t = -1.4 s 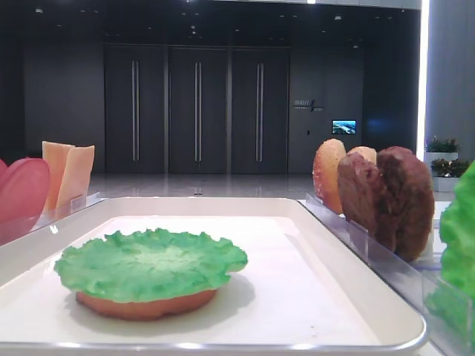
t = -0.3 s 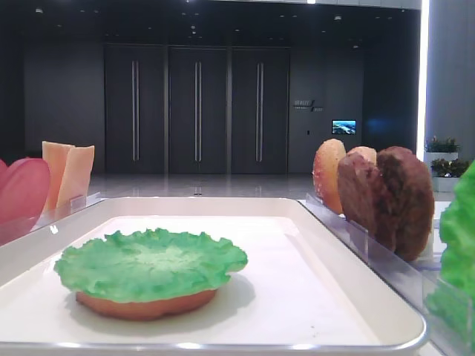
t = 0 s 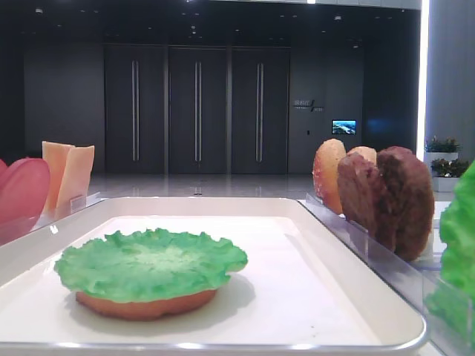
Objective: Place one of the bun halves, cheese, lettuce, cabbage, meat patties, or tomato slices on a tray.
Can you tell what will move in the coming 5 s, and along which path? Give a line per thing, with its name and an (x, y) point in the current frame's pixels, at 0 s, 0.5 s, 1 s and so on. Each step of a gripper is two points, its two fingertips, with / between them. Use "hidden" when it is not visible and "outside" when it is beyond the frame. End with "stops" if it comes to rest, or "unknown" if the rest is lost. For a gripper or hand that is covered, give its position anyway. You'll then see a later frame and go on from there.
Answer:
robot's left gripper: outside outside outside outside outside outside outside outside outside/(24, 100) outside/(43, 142) (1, 175)/(55, 173)

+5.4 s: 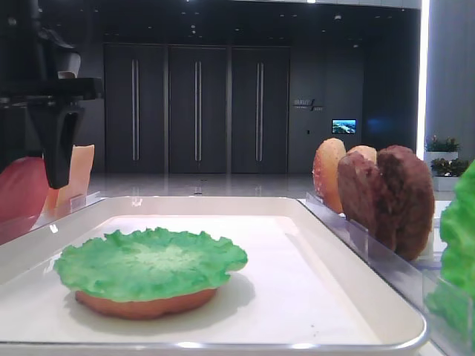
red tomato slice: (16, 202) (16, 202) (14, 202) (20, 176) (12, 135) (3, 94) hidden (143, 56) (194, 92) (203, 152) (139, 149)
robot's left gripper: (3, 197)/(56, 195) (9, 196)/(48, 195) (23, 195)/(29, 195) (30, 167)/(37, 167) (12, 105)/(19, 104) outside outside (62, 47)/(69, 41) (221, 83)/(226, 75) (188, 164)/(194, 156) (143, 130)/(148, 122)

